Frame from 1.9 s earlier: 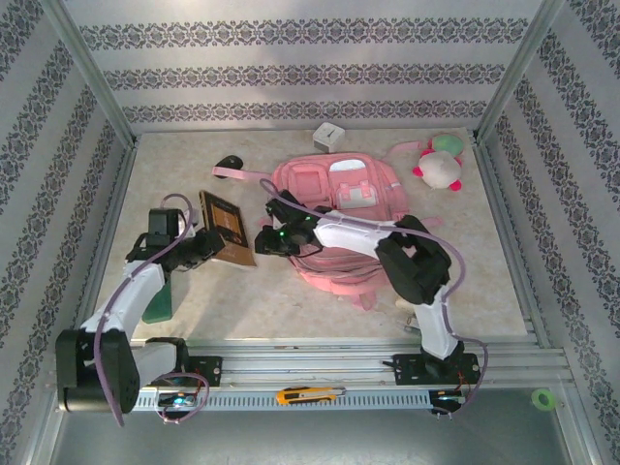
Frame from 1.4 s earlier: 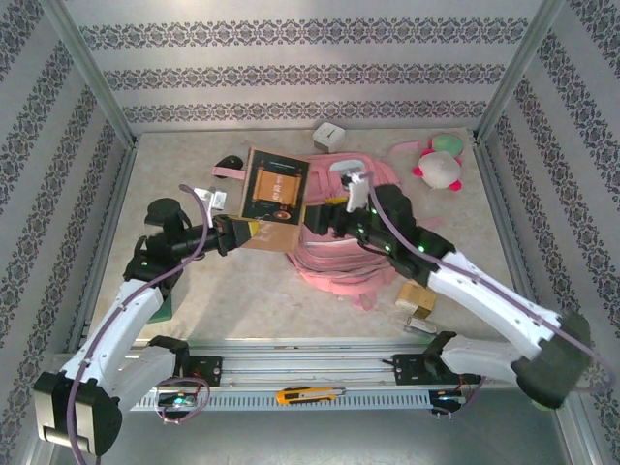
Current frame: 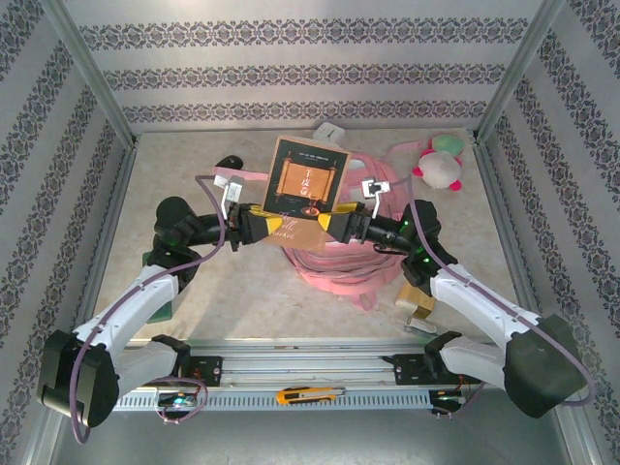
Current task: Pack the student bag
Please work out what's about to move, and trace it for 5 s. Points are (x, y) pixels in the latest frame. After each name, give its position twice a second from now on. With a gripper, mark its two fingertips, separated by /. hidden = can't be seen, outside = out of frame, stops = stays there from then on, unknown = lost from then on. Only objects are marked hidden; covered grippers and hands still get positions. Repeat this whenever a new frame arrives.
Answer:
black and orange book: (303, 193) (307, 195) (311, 196) (319, 204) (309, 255) (307, 268) (312, 267) (333, 252) (353, 231) (373, 211) (388, 210)
robot's left gripper: (282, 217)/(282, 220) (286, 219)/(286, 222) (286, 216)/(287, 219) (281, 214)/(285, 225) (262, 220)/(273, 252) (282, 251)/(284, 284) (288, 266)/(288, 270) (296, 253)/(297, 257) (299, 247)/(300, 251) (289, 205)/(301, 233) (310, 234)/(317, 266)
robot's right gripper: (319, 217)/(328, 210) (300, 233)/(305, 222) (320, 228)/(321, 218) (326, 218)/(326, 218) (333, 263)/(334, 260) (326, 279)/(327, 276) (328, 268)/(332, 252) (358, 258)/(370, 240) (356, 260)/(358, 247) (372, 233)/(373, 231) (400, 221)/(402, 222)

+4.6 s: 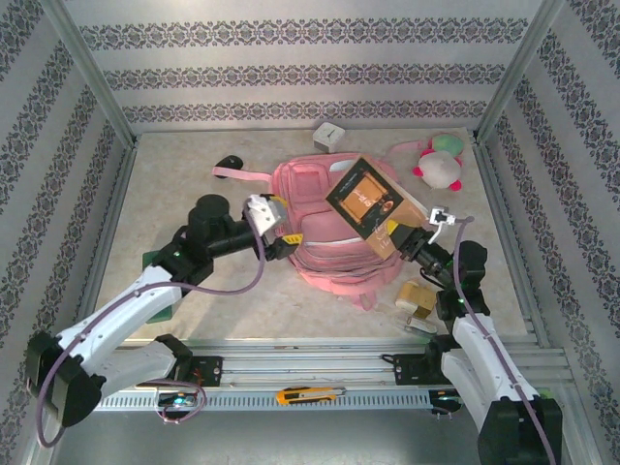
black and orange book: (377, 206) (391, 211) (392, 213) (390, 212) (397, 200) (386, 210) (357, 236) (332, 239) (302, 223) hidden (289, 221)
pink backpack: (338, 222) (338, 222) (338, 220) (329, 226) (299, 233) (285, 230) (287, 224) (292, 220) stops
robot's left gripper: (289, 207)/(302, 235) (314, 234)/(318, 266) (324, 231)/(324, 262) (317, 250)/(317, 250) (284, 255)/(285, 255) (280, 232)/(280, 232) (278, 220)/(278, 220) (283, 213)/(283, 214) (285, 208)/(285, 208) (284, 206)/(284, 206) (280, 206)/(280, 206)
robot's right gripper: (388, 222)/(390, 222) (401, 222)/(402, 223) (400, 225)/(402, 226) (402, 225)/(404, 226) (399, 210)/(401, 211) (420, 219)/(422, 221) (379, 244)/(380, 246) (340, 241)/(341, 243) (311, 222)/(312, 225) (300, 216)/(302, 223) (313, 226)/(318, 239)

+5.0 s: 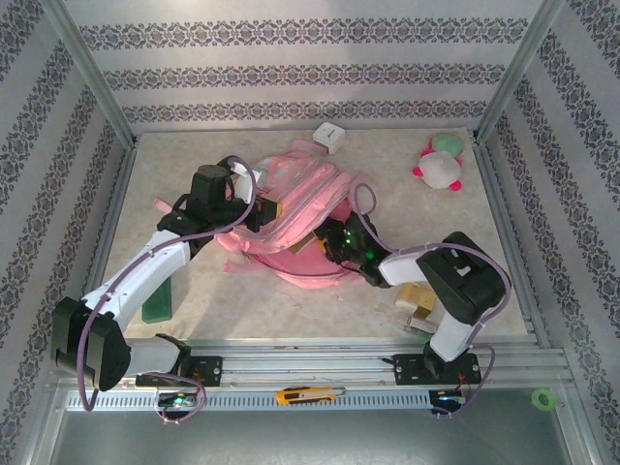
pink backpack: (293, 218) (287, 221) (284, 222) (283, 222) (283, 222) (284, 220) (289, 208) (292, 198) (291, 195) (288, 192) (282, 191)
robot's left gripper: (280, 206)/(280, 206) (279, 214)/(279, 214) (293, 252)/(293, 252) (267, 219)/(285, 227) (231, 229)/(250, 227) (231, 233)/(250, 230) (232, 241)/(249, 238) (240, 246)/(255, 245) (249, 244)/(260, 244) (258, 238)/(258, 238) (284, 242)/(284, 242)
robot's right gripper: (312, 226)/(318, 239) (344, 225)/(351, 237) (341, 228)/(357, 230) (323, 257)/(336, 237) (308, 290)/(304, 266) (309, 282)/(305, 267) (317, 252)/(317, 252) (324, 226)/(324, 226) (320, 224)/(320, 223) (318, 220)/(318, 219) (314, 219)/(314, 219)

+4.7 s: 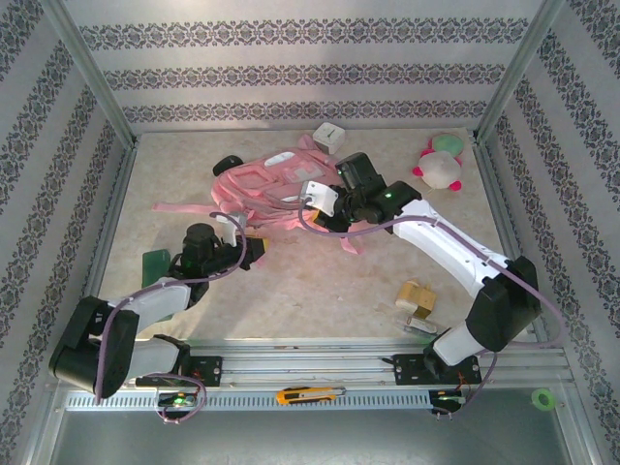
pink backpack: (286, 191) (279, 191) (280, 198) (289, 204) (293, 208) (296, 210) (299, 213) stops
robot's left gripper: (268, 241)/(268, 241) (293, 248)/(293, 248) (284, 244)/(292, 260) (273, 234)/(280, 266) (291, 232)/(294, 255) (300, 244)/(300, 244) (302, 247)/(303, 247) stops
robot's right gripper: (316, 216)/(316, 216) (313, 221)/(313, 221) (319, 231)/(319, 230) (326, 242)/(326, 242) (328, 246)/(328, 246) (334, 244)/(345, 225) (326, 261)/(340, 258) (305, 258)/(317, 262) (304, 254)/(316, 259) (310, 254)/(313, 255) (309, 250)/(311, 250)

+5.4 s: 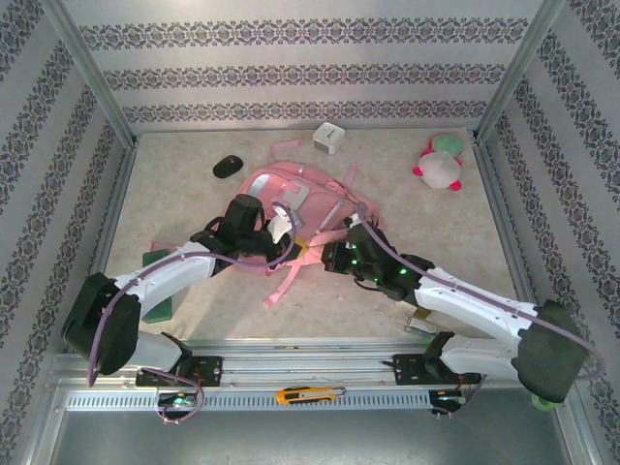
pink backpack: (298, 217) (293, 217) (289, 219) (286, 218) (289, 226) (295, 225) (299, 222) (298, 223) (296, 223) (294, 224) (293, 228)
robot's left gripper: (304, 247)/(304, 247) (300, 252)/(300, 252) (300, 254)/(300, 254) (289, 243)/(298, 255) (236, 252)/(254, 248) (235, 248)/(252, 242) (244, 219)/(265, 230) (297, 264)/(299, 285) (299, 270)/(299, 272) (293, 272)/(293, 273) (270, 275)/(270, 279)
robot's right gripper: (325, 251)/(325, 251) (346, 254)/(346, 254) (340, 252)/(344, 253) (347, 254)/(347, 254) (341, 273)/(341, 273) (317, 296)/(317, 296) (311, 291)/(311, 291) (308, 290)/(308, 290) (320, 283)/(320, 283) (340, 280)/(340, 280) (326, 292)/(326, 292)

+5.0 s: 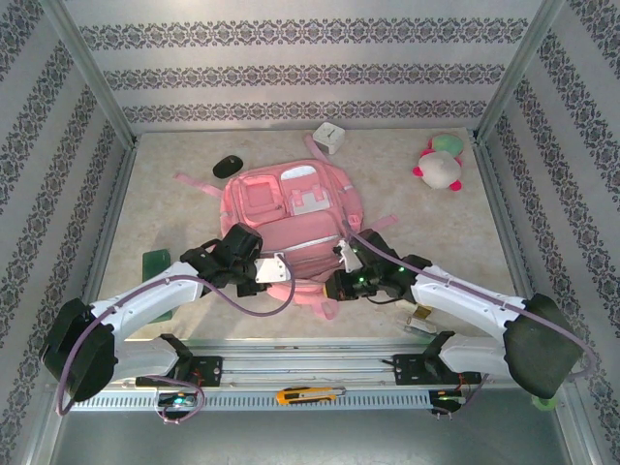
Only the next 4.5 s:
pink backpack: (293, 228) (293, 229) (293, 229) (292, 229) (286, 230) (287, 231) (286, 232) (283, 236) (278, 240) (280, 243)
robot's left gripper: (270, 274)/(270, 279) (267, 261)/(269, 281) (301, 279)/(300, 296) (299, 276)/(299, 276) (272, 281)/(272, 281) (288, 272)/(290, 295) (307, 283)/(307, 283) (289, 287)/(289, 287) (285, 288)/(285, 291) (242, 229)/(269, 249)
robot's right gripper: (326, 292)/(326, 292) (309, 297)/(309, 297) (310, 294)/(310, 294) (330, 276)/(330, 276) (325, 283)/(325, 283) (322, 287)/(322, 287) (326, 284)/(326, 284) (350, 259)/(350, 259) (347, 247)/(347, 247) (339, 240)/(355, 241)

